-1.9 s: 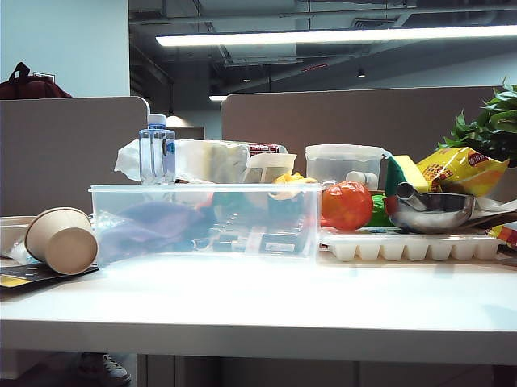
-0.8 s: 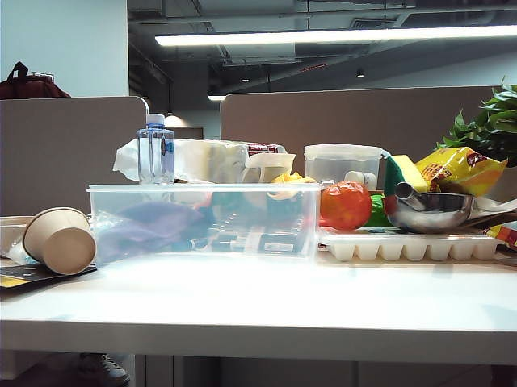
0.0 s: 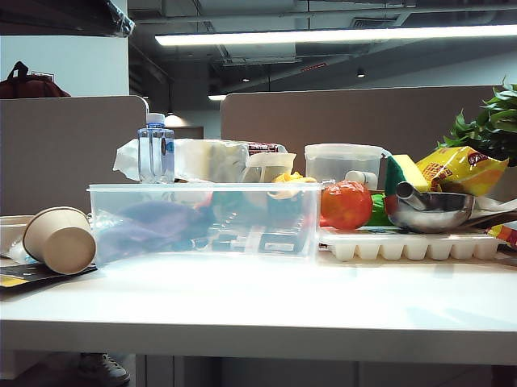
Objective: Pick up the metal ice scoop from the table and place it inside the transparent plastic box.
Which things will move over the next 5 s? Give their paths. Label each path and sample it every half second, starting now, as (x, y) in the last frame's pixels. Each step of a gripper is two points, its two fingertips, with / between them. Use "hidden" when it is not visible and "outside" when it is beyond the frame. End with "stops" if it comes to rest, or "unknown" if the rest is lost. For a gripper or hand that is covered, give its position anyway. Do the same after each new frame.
metal ice scoop: (429, 210) (429, 210) (421, 190) (409, 158) (386, 97) (367, 79) (306, 66) (251, 64) (238, 117) (238, 188) (211, 193)
yellow chip bag: (460, 173) (460, 173) (455, 162) (447, 146) (439, 115) (437, 146) (411, 170) (404, 175) stops
yellow and green sponge: (406, 178) (406, 178) hidden hidden hidden (390, 157) (395, 154) (419, 164) hidden hidden hidden
transparent plastic box: (205, 229) (205, 229) (205, 229) (205, 229) (205, 229) (205, 229) (205, 229) (205, 229) (206, 229) (208, 229) (189, 228)
robot's left gripper: (134, 33)/(134, 33) (137, 41)/(137, 41) (137, 40)/(137, 40) (137, 40)/(137, 40) (137, 43)/(137, 43) (137, 43)/(137, 43) (137, 43)/(137, 43) (138, 42)/(138, 42) (118, 41)/(118, 41) (64, 9)/(64, 9) (51, 15)/(51, 15)
robot's right gripper: outside (436, 111)/(453, 169) (388, 189)/(395, 210) (378, 131)/(377, 143) (345, 49)/(338, 60) (330, 33)/(323, 44) (275, 13)/(269, 26) (232, 48)/(237, 65) (277, 99)/(287, 105) (278, 157)/(286, 155) (240, 146)/(248, 145)

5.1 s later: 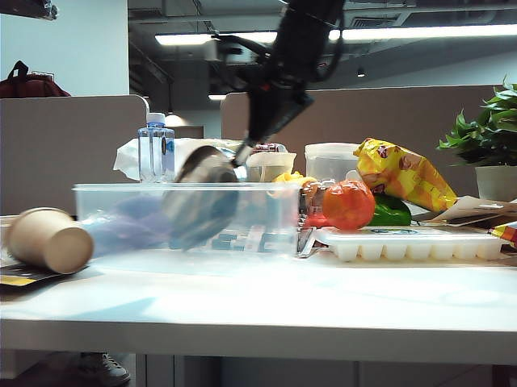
metal ice scoop: (208, 193) (191, 190) (171, 187) (173, 210) (175, 231) stops
robot's left gripper: (51, 15)/(51, 15) (52, 16)/(52, 16) (52, 16)/(52, 16) (51, 15)/(51, 15) (49, 11)/(49, 11) outside outside outside outside outside outside
robot's right gripper: (234, 145)/(242, 144) (219, 139)/(227, 139) (191, 144)/(200, 145) (193, 167)/(229, 169) (222, 113)/(224, 113) (250, 24)/(252, 25) (314, 39)/(317, 40) (423, 18)/(426, 19) (503, 33)/(507, 34) outside outside

